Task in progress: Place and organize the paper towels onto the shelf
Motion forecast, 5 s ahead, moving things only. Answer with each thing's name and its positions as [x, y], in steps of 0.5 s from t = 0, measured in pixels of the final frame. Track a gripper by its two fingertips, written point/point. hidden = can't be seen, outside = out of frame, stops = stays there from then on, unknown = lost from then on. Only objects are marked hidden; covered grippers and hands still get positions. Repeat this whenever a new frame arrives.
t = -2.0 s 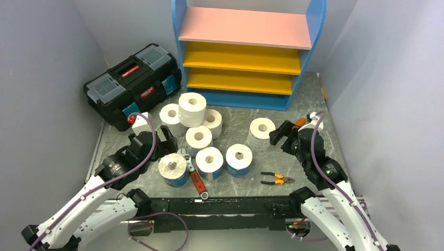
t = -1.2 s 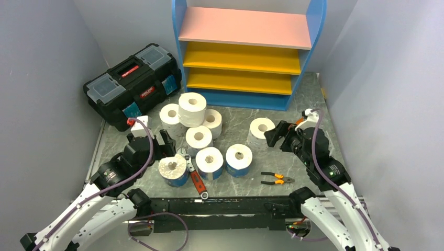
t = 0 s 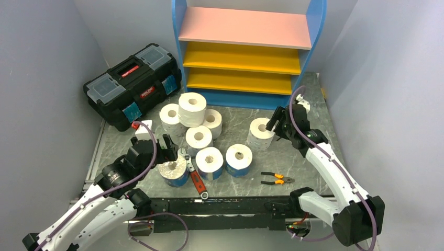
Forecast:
white patterned paper towel roll: [261, 134] [261, 134] [260, 134] [260, 134] [260, 134] [261, 136] [262, 137] [263, 134] [263, 124] [266, 110] [273, 95]
robot's right gripper: [268, 124]/[283, 131] [265, 129]/[280, 135] [267, 128]/[280, 135] [266, 129]/[276, 134] [267, 129]/[274, 133] [268, 131]/[274, 133] [270, 133]/[276, 136] [269, 132]/[275, 134] [271, 120]/[277, 123] [274, 102]/[280, 106] [283, 94]/[289, 99]

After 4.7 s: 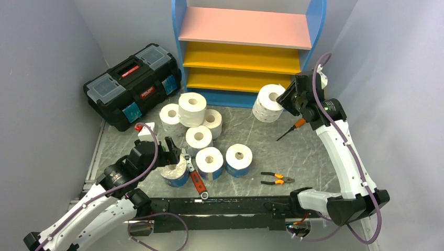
white patterned paper towel roll: [269, 103] [277, 88] [282, 76] [285, 70] [286, 62] [289, 46] [294, 34] [296, 30] [298, 28] [296, 27] [294, 26]
robot's left gripper: [160, 151]/[180, 150] [161, 151]/[180, 149] [161, 150]/[180, 148] [161, 149]/[181, 148] [162, 148]/[182, 147] [163, 148]/[183, 148] [163, 146]/[182, 145] [164, 145]/[184, 145] stops
robot's right gripper: [279, 99]/[285, 104] [285, 83]/[290, 89] [294, 73]/[299, 79] [295, 65]/[300, 72] [296, 61]/[301, 68] [309, 38]/[313, 46] [303, 36]/[308, 44] [310, 30]/[314, 38] [308, 27]/[313, 35] [307, 21]/[313, 32] [302, 17]/[310, 32]

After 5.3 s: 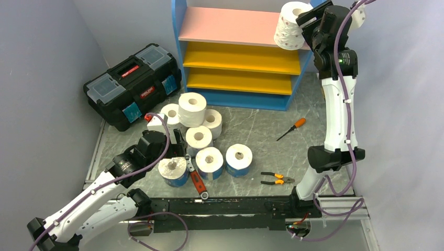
white patterned paper towel roll: [293, 26] [293, 25] [293, 25] [293, 25] [293, 25] [294, 22] [296, 18] [297, 17] stops
robot's right gripper: [302, 15]/[311, 33] [300, 13]/[312, 34] [304, 28]/[317, 40] [286, 49]/[286, 49] [287, 42]/[287, 42] [289, 38]/[289, 38] [292, 32]/[292, 32] [289, 34]/[289, 34] [270, 25]/[270, 25] [269, 25]/[269, 25] [281, 22]/[281, 23]

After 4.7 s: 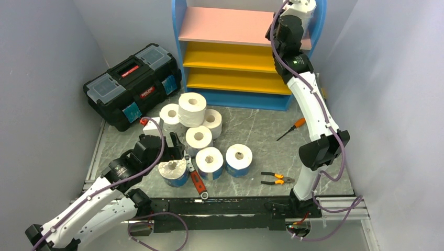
robot's left gripper: [164, 147]/[184, 146] [165, 146]/[185, 146] [165, 146]/[185, 146] [164, 144]/[184, 144] [152, 143]/[173, 141] [150, 149]/[170, 145] [155, 155]/[174, 151] [159, 157]/[178, 154] stops
robot's right gripper: [275, 22]/[275, 22] [283, 22]/[283, 22] [285, 23]/[286, 23] [251, 21]/[268, 24] [228, 78]/[243, 78] [243, 134]/[258, 134] [242, 150]/[255, 150] [241, 155]/[253, 155] [239, 156]/[251, 157] [240, 155]/[250, 156] [248, 155]/[258, 156]

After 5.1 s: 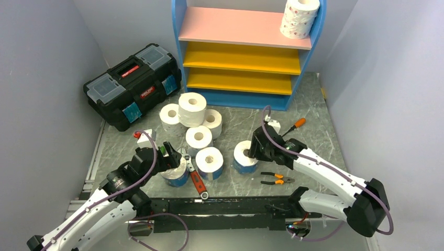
blue-wrapped paper towel roll: [246, 157] [255, 150] [259, 145] [259, 145] [259, 146] [259, 146] [260, 142] [267, 124] [277, 95] [277, 76] [280, 68]
robot's right gripper: [250, 153]/[260, 154] [267, 144]/[274, 150] [264, 141]/[271, 148] [263, 134]/[277, 144] [263, 137]/[274, 145] [263, 141]/[273, 148] [265, 142]/[272, 147] [276, 119]/[284, 124] [285, 93]/[291, 100] [284, 74]/[291, 81] [288, 67]/[294, 74]

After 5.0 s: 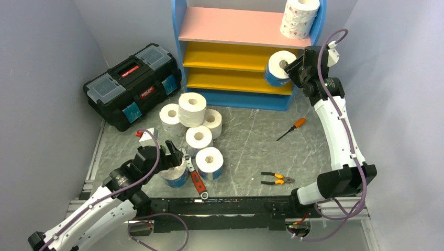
blue-wrapped paper towel roll: [280, 69] [281, 66] [281, 64] [280, 63] [278, 61] [278, 61] [278, 61] [278, 61] [279, 59] [282, 56] [285, 53]
robot's right gripper: [288, 67]/[294, 74] [290, 62]/[296, 70] [290, 60]/[296, 68] [290, 51]/[297, 62] [285, 48]/[292, 60] [285, 50]/[293, 62] [289, 67]/[294, 71] [272, 78]/[272, 78] [267, 72]/[267, 72] [275, 69]/[275, 70] [279, 67]/[279, 67]

